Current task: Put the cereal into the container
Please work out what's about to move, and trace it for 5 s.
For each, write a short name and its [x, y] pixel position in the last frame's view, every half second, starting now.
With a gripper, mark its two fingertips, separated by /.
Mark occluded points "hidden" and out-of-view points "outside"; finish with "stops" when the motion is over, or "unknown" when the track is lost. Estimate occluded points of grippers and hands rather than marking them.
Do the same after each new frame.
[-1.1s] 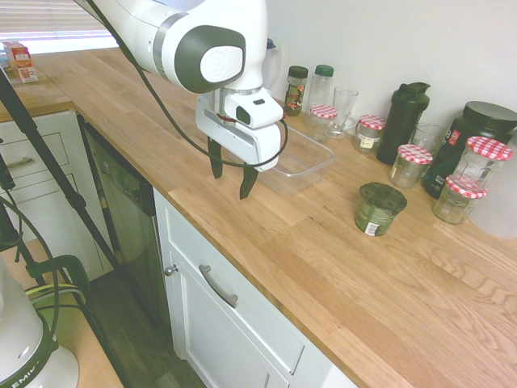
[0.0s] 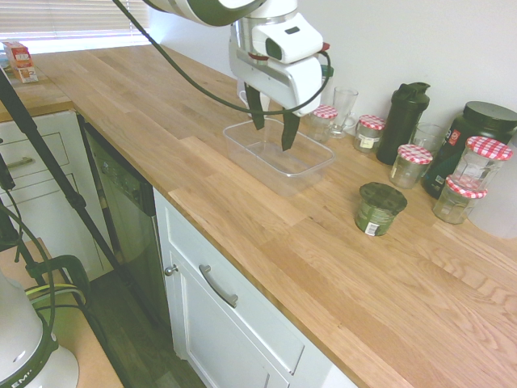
green cereal cup: [380, 209] [380, 209] [380, 209] [380, 209] [380, 209] [380, 209] [382, 208] [384, 207] [385, 163] [350, 114] [295, 113]
gripper: [289, 147]/[264, 127] [337, 176]/[312, 152] [359, 213]/[334, 187] [361, 223]/[339, 198] [370, 229]/[349, 203] [380, 230]/[360, 205] [384, 229]/[365, 204] [386, 228]/[369, 205] [395, 186]/[377, 166] [357, 129]/[339, 115] [301, 124]/[285, 112]

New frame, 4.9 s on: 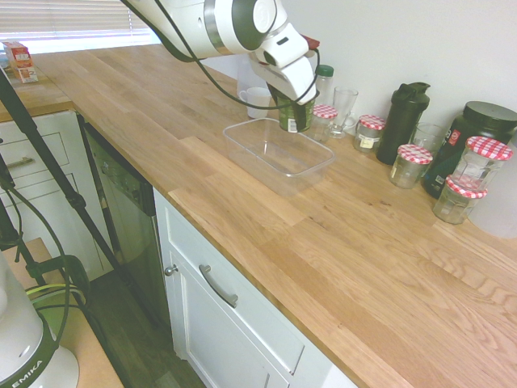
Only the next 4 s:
green cereal cup: [296, 110] [291, 130] [295, 139] [299, 148] [301, 155] stops
gripper: [307, 125]/[291, 112] [293, 142]/[279, 131] [302, 156]/[289, 144] [306, 166]/[293, 154] [303, 169]/[290, 156] [302, 169]/[289, 156] [299, 169]/[284, 154] [295, 159]/[279, 143] [277, 142]/[258, 126]

